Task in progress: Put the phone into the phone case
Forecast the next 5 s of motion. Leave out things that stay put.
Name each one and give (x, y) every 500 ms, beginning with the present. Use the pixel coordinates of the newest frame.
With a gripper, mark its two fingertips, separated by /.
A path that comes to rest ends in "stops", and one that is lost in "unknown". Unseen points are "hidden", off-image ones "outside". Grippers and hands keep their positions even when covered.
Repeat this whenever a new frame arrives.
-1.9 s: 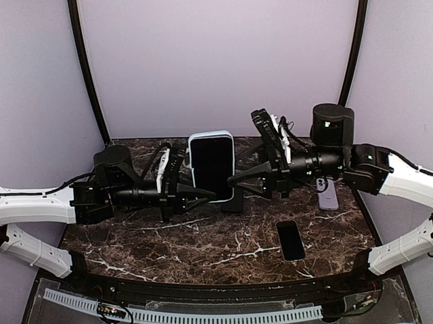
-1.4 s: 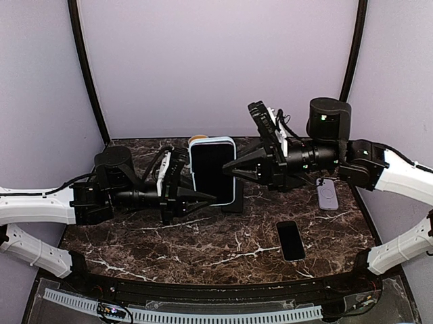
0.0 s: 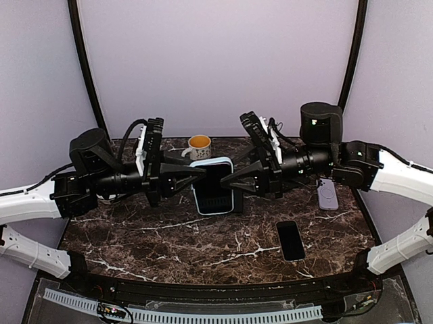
light blue phone case: (213, 186) (213, 190) (213, 191) (212, 190) (200, 204) (191, 207) (192, 210) (193, 211) (193, 210) (196, 207) (200, 199)
black-screen phone: (213, 187) (213, 191) (213, 192) (212, 190) (199, 204) (191, 207) (192, 210) (193, 211) (193, 210) (196, 206) (200, 199)
robot's left gripper: (204, 167)/(205, 172) (205, 172)/(205, 176) (203, 164)/(205, 179) (172, 164)/(192, 180) (144, 184)/(168, 190) (146, 202)/(166, 206) (154, 214)/(171, 219) (163, 221)/(175, 225) (172, 222)/(181, 225) (176, 219)/(185, 221) (183, 209)/(191, 211)
robot's right gripper: (221, 183)/(220, 172) (219, 177)/(219, 175) (219, 177)/(219, 175) (216, 170)/(217, 169) (199, 188)/(201, 187) (191, 194)/(193, 195) (200, 191)/(205, 193) (206, 196)/(215, 196) (201, 221)/(207, 219) (203, 217)/(207, 217) (210, 203)/(212, 203)

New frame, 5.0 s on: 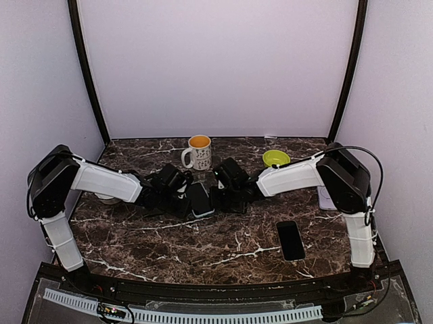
lavender phone case: (327, 194) (327, 194) (327, 194) (327, 194) (327, 194) (327, 194) (327, 194) (327, 194) (327, 194) (329, 194) (313, 177)
robot's left gripper: (183, 209)/(191, 211) (179, 206)/(187, 209) (172, 205)/(182, 208) (177, 204)/(186, 207) (178, 204)/(187, 207) (182, 204)/(191, 207) (179, 203)/(193, 208) (169, 187)/(192, 197) (167, 177)/(190, 190) (167, 179)/(189, 193) (172, 175)/(192, 189)
robot's right gripper: (210, 203)/(212, 203) (208, 203)/(210, 203) (202, 210)/(205, 210) (204, 208)/(208, 208) (206, 204)/(215, 204) (221, 180)/(233, 180) (285, 172)/(309, 175) (315, 175)/(338, 179) (317, 192)/(339, 195) (321, 192)/(335, 194) (310, 181)/(325, 182)

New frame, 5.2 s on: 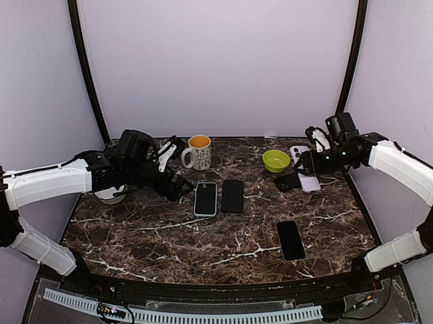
lavender phone case: (305, 169) (253, 189) (218, 207) (212, 218) (206, 205) (202, 209) (217, 215) (236, 240) (240, 249) stops
robot's left gripper: (175, 174)/(193, 189) (177, 147)/(188, 169) (195, 171)/(197, 205) (193, 199)/(193, 202) (187, 195)/(188, 198) (183, 196)/(185, 201) (171, 178)/(190, 200) (167, 198)/(188, 215) (168, 198)/(188, 216) (166, 199)/(186, 217) (163, 196)/(183, 215)
robot's right gripper: (295, 168)/(309, 167) (227, 189)/(234, 177) (209, 223)/(209, 208) (210, 224)/(212, 200) (205, 201)/(215, 181) (201, 202)/(202, 201) (234, 218)/(235, 217) (242, 239)/(242, 239) (247, 221)/(267, 227) (291, 167)/(311, 171) (301, 149)/(313, 150)

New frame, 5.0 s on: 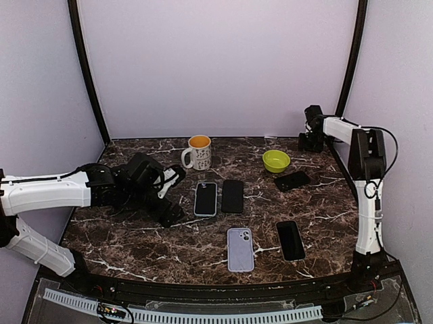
all-black phone: (292, 181) (290, 186) (283, 195) (284, 196) (293, 200) (297, 199) (304, 197) (335, 188) (337, 188) (334, 188) (314, 198)
robot's left gripper: (163, 196)/(183, 215) (162, 195)/(183, 214) (162, 194)/(182, 213) (163, 195)/(183, 214) (163, 195)/(183, 214) (164, 195)/(183, 215) (164, 196)/(183, 215) (168, 189)/(188, 207) stops
robot's right gripper: (300, 150)/(311, 151) (299, 178)/(305, 178) (294, 195)/(317, 192) (259, 176)/(278, 172) (282, 201)/(302, 193) (288, 197)/(311, 193) (292, 199)/(304, 197) (287, 180)/(303, 179) (327, 183)/(348, 187) (327, 184)/(343, 186) (302, 197)/(321, 195)

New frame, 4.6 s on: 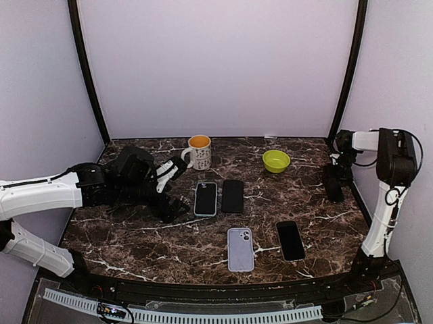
all-black phone: (333, 188) (312, 200) (307, 198) (282, 183) (248, 164) (214, 145) (210, 147) (210, 153) (220, 148) (222, 140) (219, 144)
robot's left gripper: (171, 189)/(189, 209) (171, 189)/(189, 210) (171, 189)/(188, 210) (187, 182)/(204, 199) (202, 157)/(220, 169) (209, 156)/(213, 159) (203, 158)/(205, 159) (202, 166)/(202, 168) (193, 152)/(205, 174) (199, 167)/(213, 194) (198, 159)/(210, 174)
robot's right gripper: (324, 185)/(339, 187) (302, 198)/(321, 196) (300, 200)/(315, 198) (263, 172)/(278, 171) (209, 143)/(227, 145) (203, 141)/(222, 143) (202, 144)/(225, 134) (222, 147)/(222, 129) (221, 139)/(222, 139) (231, 121)/(232, 122) (225, 129)/(226, 129)

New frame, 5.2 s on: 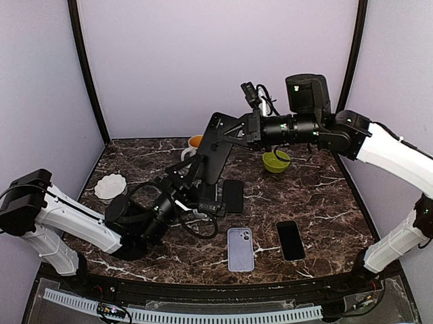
all-black phone: (216, 148) (215, 146) (182, 109) (191, 115) (224, 142) (234, 211) (239, 245) (241, 248) stops
robot's left gripper: (201, 156)/(209, 165) (205, 156)/(207, 158) (177, 128)/(181, 130) (183, 132)/(187, 133) (183, 143)/(213, 169) (168, 197)/(192, 214) (169, 204)/(192, 218) (169, 204)/(192, 218) (169, 205)/(192, 219) (199, 220)/(210, 229) (228, 230)/(232, 234)
robot's right gripper: (219, 136)/(220, 136) (209, 129)/(219, 137) (199, 115)/(206, 119) (180, 99)/(187, 108) (205, 122)/(220, 129) (221, 229)/(244, 228) (226, 236)/(248, 236) (229, 242)/(251, 240) (226, 242)/(253, 240) (243, 233)/(260, 232) (244, 238)/(256, 238)

